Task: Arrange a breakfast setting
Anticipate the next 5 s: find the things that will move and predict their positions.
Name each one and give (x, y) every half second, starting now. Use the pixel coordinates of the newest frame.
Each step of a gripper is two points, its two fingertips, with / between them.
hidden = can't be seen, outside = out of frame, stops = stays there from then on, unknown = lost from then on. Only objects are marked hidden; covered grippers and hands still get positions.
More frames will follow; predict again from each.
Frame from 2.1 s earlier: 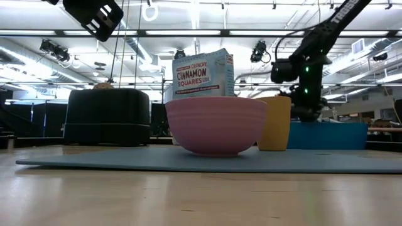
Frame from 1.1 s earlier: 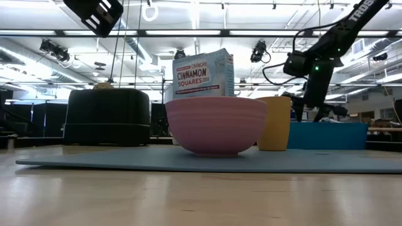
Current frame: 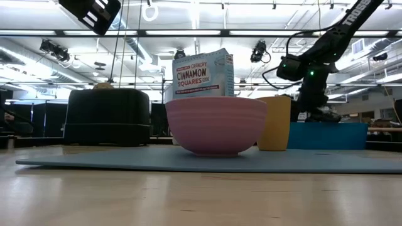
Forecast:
red-yellow apple: hidden hidden hidden hidden (256, 55) (212, 41) (164, 70) (154, 102) (155, 114) (156, 127) (158, 127)
robot's right gripper: (293, 131)/(303, 136) (294, 136)/(297, 138) (293, 126)/(294, 127) (289, 82)/(289, 82) (264, 31)/(264, 32) (210, 21)/(211, 22) (160, 44)/(161, 45) (152, 77)/(152, 77) (150, 101)/(150, 102) (147, 99)/(149, 100) (143, 84)/(150, 87)

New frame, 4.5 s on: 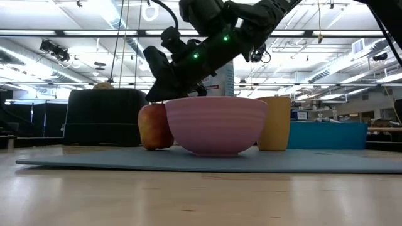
robot's right gripper: (147, 99)/(149, 100) (143, 84)/(150, 87) (153, 29)/(162, 39) outside/(265, 10) outside outside outside outside outside outside outside

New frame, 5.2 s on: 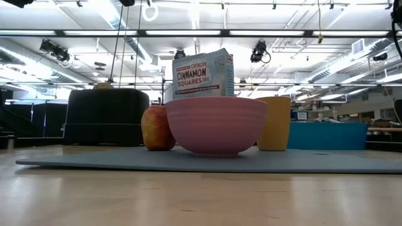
iridescent metal spoon: hidden hidden hidden hidden hidden hidden hidden hidden hidden (362, 83) (357, 95)
robot's right gripper: outside outside outside outside outside outside outside outside outside (316, 42)/(318, 42) (322, 49)/(323, 49)

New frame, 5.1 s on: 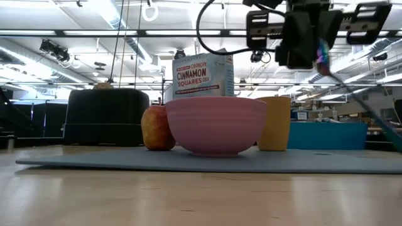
iridescent metal spoon: (356, 97) (355, 123) (351, 154) (351, 154) (350, 154) (349, 154) (346, 154) stops
pink bowl: (216, 125) (225, 124) (225, 124) (225, 124) (225, 124) (224, 124) (222, 125) stops
yellow cup: (273, 123) (286, 122) (286, 122) (286, 122) (286, 122) (284, 123) (280, 123) stops
robot's left gripper: outside outside outside outside outside (9, 54)/outside (8, 54)/outside (5, 52)/outside outside outside outside
robot's right gripper: (315, 56)/(316, 56) (304, 89)/(310, 90) (295, 87)/(296, 88) (337, 104)/(337, 104) (356, 165)/(356, 165) (350, 166)/(351, 166) (336, 162)/(336, 162) (332, 113)/(336, 113) (335, 144)/(344, 142) (336, 156)/(343, 155) (338, 156)/(341, 156)

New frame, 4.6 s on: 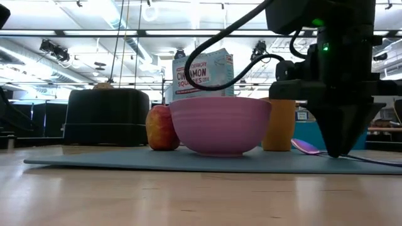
robot's right gripper: (336, 156)/(343, 155) (338, 156)/(341, 156) (338, 156)/(342, 156) (333, 156)/(337, 156) (329, 155)/(337, 154) (314, 104)/(329, 103) outside/(299, 5) outside outside outside outside

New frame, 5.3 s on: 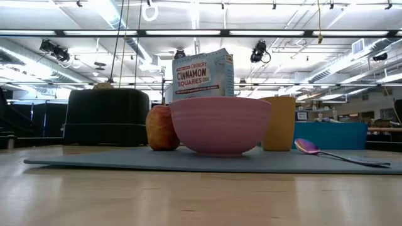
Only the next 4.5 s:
pink plate: hidden (9, 119) (46, 120) (76, 126) (94, 142) (102, 144) stops
pink bowl: (220, 125) (220, 125) (220, 125) (222, 125) (229, 125) (233, 126) stops
robot's left gripper: outside outside (35, 116)/(35, 116) (73, 125)/(74, 125) (92, 130)/(93, 129) (91, 124)/(93, 117) (129, 49)/(128, 42) (125, 4)/outside outside outside
robot's right gripper: outside outside outside outside outside outside (164, 1)/(172, 8) outside (223, 36)/(239, 37) (227, 82)/(242, 82)

